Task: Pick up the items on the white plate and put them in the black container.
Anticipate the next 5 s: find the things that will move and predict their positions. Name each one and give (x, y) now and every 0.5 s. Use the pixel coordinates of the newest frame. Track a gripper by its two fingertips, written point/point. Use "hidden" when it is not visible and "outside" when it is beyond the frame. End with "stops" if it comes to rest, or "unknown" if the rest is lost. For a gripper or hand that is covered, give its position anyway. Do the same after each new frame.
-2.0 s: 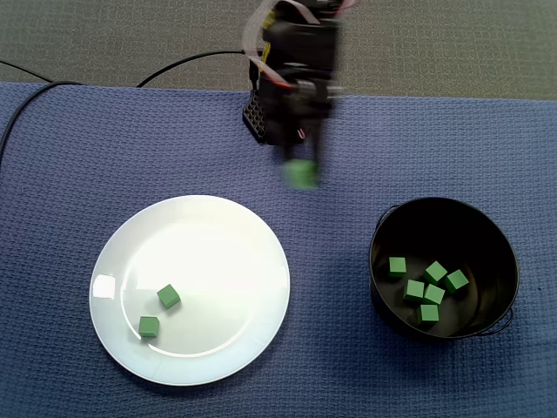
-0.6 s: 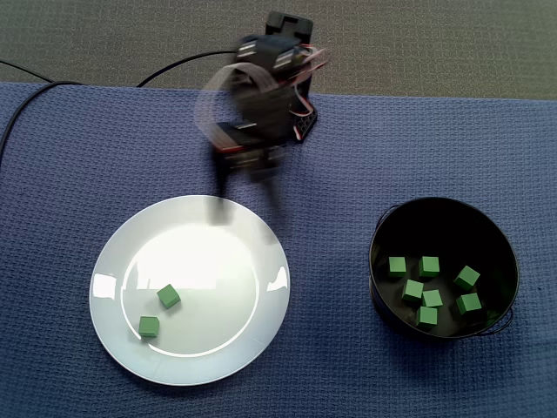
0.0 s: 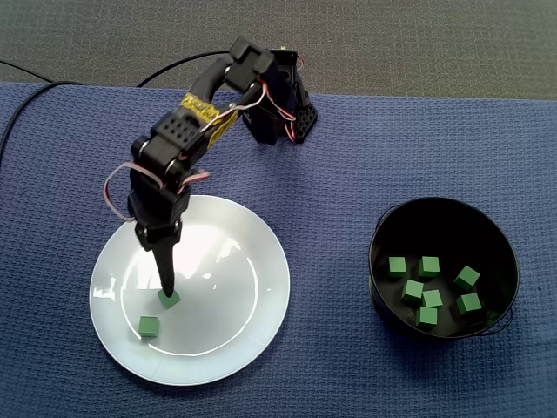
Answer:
green cube: (169, 296) (169, 296) (168, 295) (166, 295) (159, 271) (302, 168) (439, 215) (448, 286) (449, 295) stops
gripper: (146, 250)/(153, 293) (137, 269)/(146, 306) (159, 287)/(170, 314) (164, 288)/(170, 303) (153, 280)/(154, 282) (261, 179)/(263, 180) (452, 200)/(456, 200) (439, 256)/(459, 263) (272, 250)/(294, 284) (139, 265)/(126, 306) (132, 277)/(122, 313)

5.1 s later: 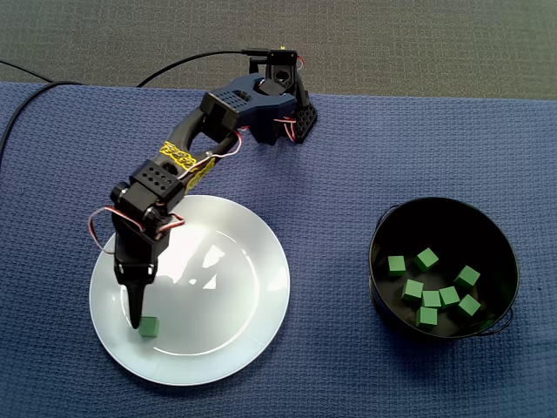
green cube: (149, 327) (149, 327) (144, 323) (135, 317) (134, 315) (134, 315) (133, 312) (131, 308) (130, 305) (249, 254) (398, 193)
gripper: (135, 279)/(126, 316) (147, 290)/(151, 326) (99, 312)/(128, 337) (107, 327)/(141, 349) (120, 316)/(150, 338) (112, 320)/(133, 334) (115, 317)/(130, 328) (114, 315)/(116, 316) (112, 312)/(114, 314) (126, 267)/(127, 270) (348, 186)/(350, 186)

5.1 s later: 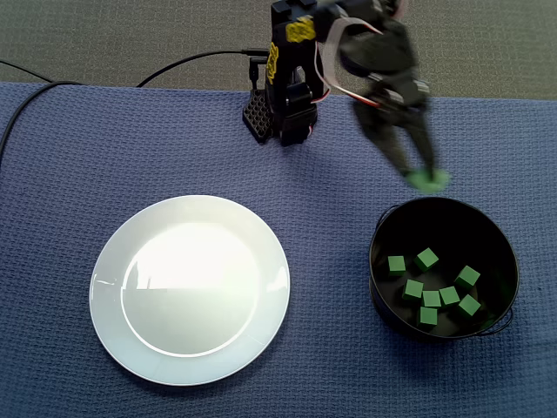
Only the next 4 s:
green cube: (428, 180) (455, 247) (438, 270) stops
gripper: (398, 183)/(400, 183) (446, 250)/(449, 251) (423, 245)/(460, 259) (280, 181)/(321, 181) (259, 212)/(287, 217) (286, 218)/(309, 217) (283, 191)/(286, 190) (276, 186)/(284, 186) (276, 186)/(283, 186)

